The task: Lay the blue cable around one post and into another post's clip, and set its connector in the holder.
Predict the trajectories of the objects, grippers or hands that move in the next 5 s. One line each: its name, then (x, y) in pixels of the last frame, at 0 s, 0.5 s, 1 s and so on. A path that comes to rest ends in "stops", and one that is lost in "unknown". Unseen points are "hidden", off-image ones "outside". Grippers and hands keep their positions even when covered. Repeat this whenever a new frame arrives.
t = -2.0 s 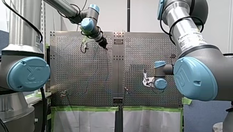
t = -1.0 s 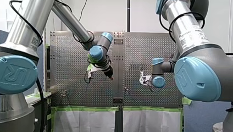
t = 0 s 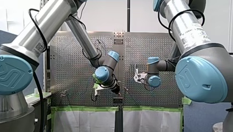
robot's left gripper: (118, 90) (118, 95) (117, 93) (120, 95) (122, 90) (124, 87) (124, 88) (122, 90) (121, 93) stops
robot's right gripper: (145, 76) (143, 76) (140, 76) (140, 76) (139, 77) (142, 78) (145, 81) (149, 86) (150, 93) (151, 93) (150, 91)

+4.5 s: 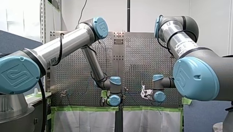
robot's right gripper: (151, 93) (150, 91) (152, 90) (153, 89) (154, 90) (158, 89) (161, 87) (164, 88) stops

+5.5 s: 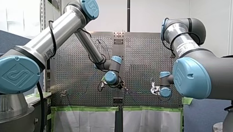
robot's left gripper: (122, 86) (122, 86) (122, 86) (121, 85) (112, 77) (109, 72) (104, 58) (94, 50) (91, 44) (93, 50) (94, 49)

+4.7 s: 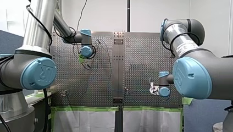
blue cable: (111, 73) (111, 73) (111, 73) (111, 73) (111, 72) (112, 71) (113, 69) (113, 67) stops
robot's right gripper: (162, 90) (161, 90) (162, 90) (161, 83) (159, 76) (162, 72) (170, 65) (170, 53) (174, 47) (174, 50) (175, 53)

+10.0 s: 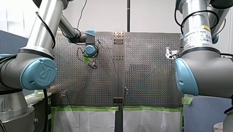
robot's left gripper: (95, 51) (95, 51) (95, 51) (95, 51) (92, 52) (94, 49) (94, 48) (91, 43) (90, 38) (92, 32) (95, 34)

